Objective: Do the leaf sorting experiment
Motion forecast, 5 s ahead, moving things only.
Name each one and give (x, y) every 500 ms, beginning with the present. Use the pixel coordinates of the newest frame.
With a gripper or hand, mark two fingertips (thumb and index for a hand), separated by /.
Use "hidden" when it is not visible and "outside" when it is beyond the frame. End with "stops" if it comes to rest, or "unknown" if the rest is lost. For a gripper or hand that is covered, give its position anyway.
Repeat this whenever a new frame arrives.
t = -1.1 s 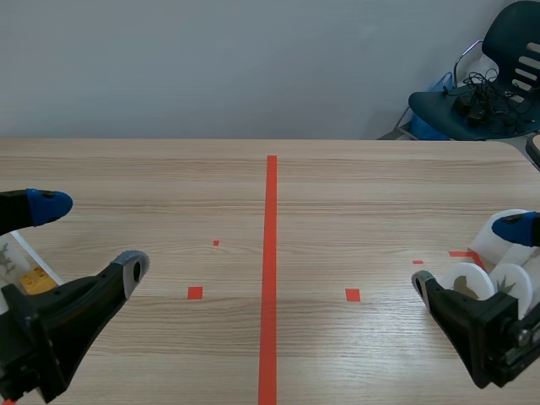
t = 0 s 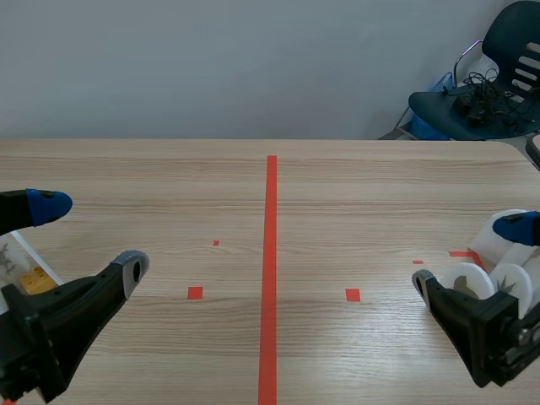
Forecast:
white oak leaf card with pink base: hidden (255, 259) (276, 258) (276, 258) (276, 258) (276, 258) (276, 258) (278, 257) (164, 259) (66, 264) (42, 279)
white fern card with yellow base: (35, 262) (35, 262) (35, 262) hidden (35, 262) (35, 262) (35, 262) (35, 262) (35, 262) (34, 261) (27, 255)
human hand: outside (242, 268)/(284, 252) (256, 284)/(295, 283) outside outside outside outside outside outside outside outside
robot's left gripper: (74, 207)/(140, 253) (74, 207)/(140, 253) (74, 208)/(140, 254) (122, 251)/(179, 292) (196, 249)/(247, 285) (240, 229)/(291, 263) (258, 232)/(290, 252) (281, 247)/(282, 248) (239, 219)/(240, 220) (50, 246)/(51, 246) (38, 260)/(39, 260)
robot's right gripper: (421, 277)/(492, 229) (421, 277)/(492, 229) (421, 277)/(492, 229) (421, 277)/(492, 229) (421, 272)/(492, 224) (420, 265)/(492, 218) stops

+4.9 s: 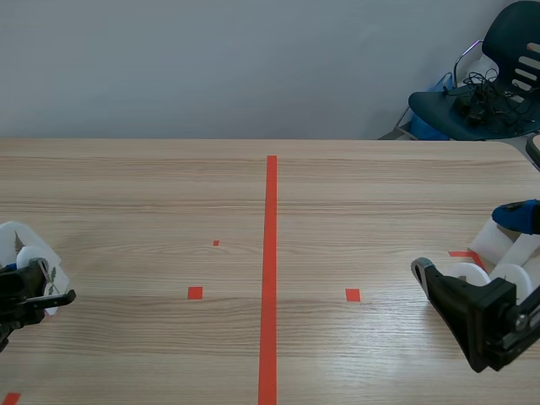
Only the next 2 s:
robot's left gripper: (40, 263)/(40, 263) (29, 258)/(43, 256) (1, 211)/(31, 211) (70, 170)/(140, 215) (103, 230)/(170, 277)
robot's right gripper: (420, 265)/(492, 218) (420, 265)/(492, 218) (420, 265)/(492, 218) (417, 251)/(489, 203) (400, 237)/(475, 183)

